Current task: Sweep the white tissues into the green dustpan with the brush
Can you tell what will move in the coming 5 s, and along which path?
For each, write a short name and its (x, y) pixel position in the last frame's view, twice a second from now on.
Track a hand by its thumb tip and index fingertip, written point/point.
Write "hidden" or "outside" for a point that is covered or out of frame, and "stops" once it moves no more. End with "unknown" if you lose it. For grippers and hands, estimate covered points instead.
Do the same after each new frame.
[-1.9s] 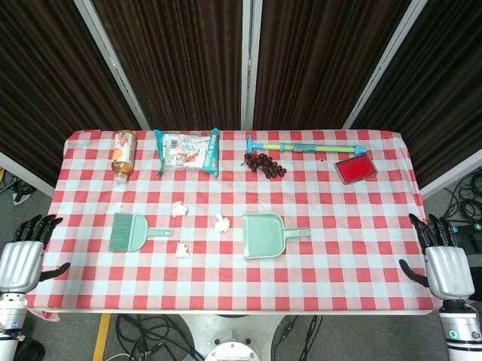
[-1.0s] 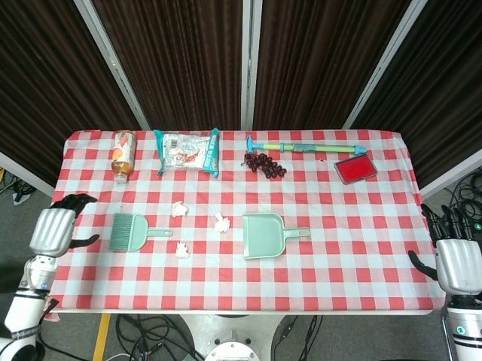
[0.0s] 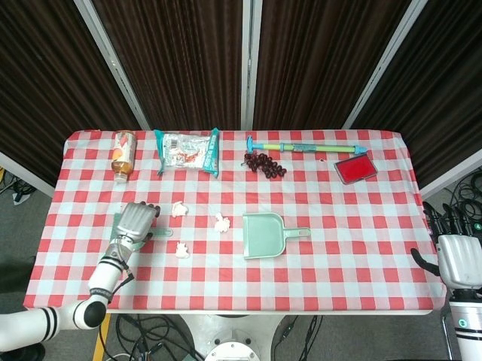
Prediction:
green hand brush: (136, 232) (136, 232) (136, 232) (136, 232) (136, 230) (131, 225) (127, 228) (128, 229) (127, 226) (130, 215) (153, 210)
green dustpan: (270, 235) (270, 235) (270, 235) (270, 235) (270, 235) (270, 235) (270, 235) (270, 235) (269, 234) (268, 226) (263, 228)
left robot hand: (151, 235)/(158, 215) (162, 234)/(167, 222) (161, 236)/(165, 224) (161, 236)/(166, 225) (158, 233)/(163, 220) (151, 227)/(153, 214) (145, 230)/(148, 218) (145, 231)/(148, 218) (144, 228)/(147, 215) (146, 215)/(148, 203) (168, 208)/(170, 196)
right robot hand: (412, 249)/(423, 202) (415, 250)/(427, 204) (419, 253)/(433, 206) (420, 255)/(434, 209) (404, 253)/(409, 214) (351, 246)/(343, 223) (310, 242)/(299, 221) (302, 240)/(293, 221) (297, 237)/(289, 220) (298, 229)/(289, 211) (291, 228)/(282, 211)

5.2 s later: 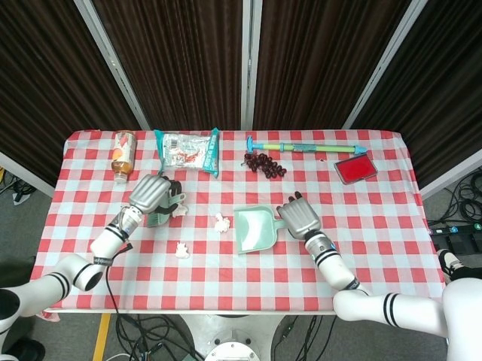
green hand brush: (163, 208) (188, 210) (207, 216) (210, 220) (194, 221) (168, 229) (177, 235) (201, 230) (211, 224) (208, 220) (169, 217)
green dustpan: (261, 229) (252, 228) (242, 224) (236, 227) (236, 231) (236, 238) (233, 239) (230, 238) (230, 235) (234, 229) (250, 225)
crumpled white tissue: (179, 209) hidden (216, 218) (226, 224) (228, 231) (228, 238) (225, 240) (222, 238) (226, 233) (233, 226) (244, 222)
crumpled white tissue: (221, 223) (220, 223) (225, 224) (237, 232) (237, 240) (237, 246) (235, 247) (232, 247) (234, 243) (242, 236) (255, 233)
crumpled white tissue: (182, 250) (182, 250) (182, 250) (182, 250) (182, 250) (182, 250) (187, 250) (204, 250) (221, 248) (231, 241) (244, 238)
left robot hand: (177, 205)/(178, 193) (199, 208)/(200, 196) (215, 210)/(215, 197) (216, 211)/(214, 198) (199, 211)/(196, 199) (176, 222)/(171, 210) (186, 228)/(181, 216) (207, 224)/(202, 212) (217, 217)/(212, 206) (214, 212)/(209, 200) (181, 215)/(180, 202)
right robot hand: (288, 227)/(279, 211) (280, 229)/(270, 211) (270, 226)/(262, 207) (265, 228)/(256, 209) (264, 230)/(255, 213) (265, 235)/(255, 218) (262, 236)/(252, 219) (258, 237)/(249, 219) (259, 234)/(251, 216) (265, 230)/(258, 212) (278, 230)/(270, 207)

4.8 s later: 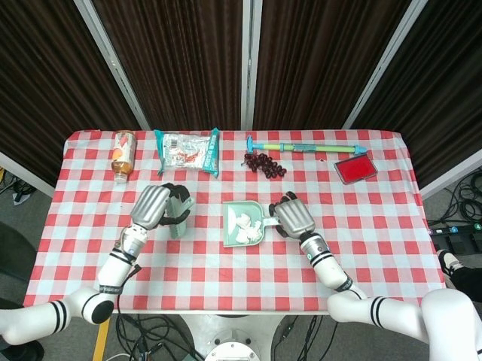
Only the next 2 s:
green hand brush: (178, 215) (154, 221) (166, 227) stops
left robot hand: (188, 211)/(185, 199) (169, 220)/(172, 207) (171, 222)/(180, 194) (111, 217)/(109, 182) (66, 255)/(57, 218)
right robot hand: (276, 227)/(271, 208) (282, 235)/(269, 204) (297, 224)/(285, 191) (340, 221)/(335, 182) (396, 246)/(401, 204)

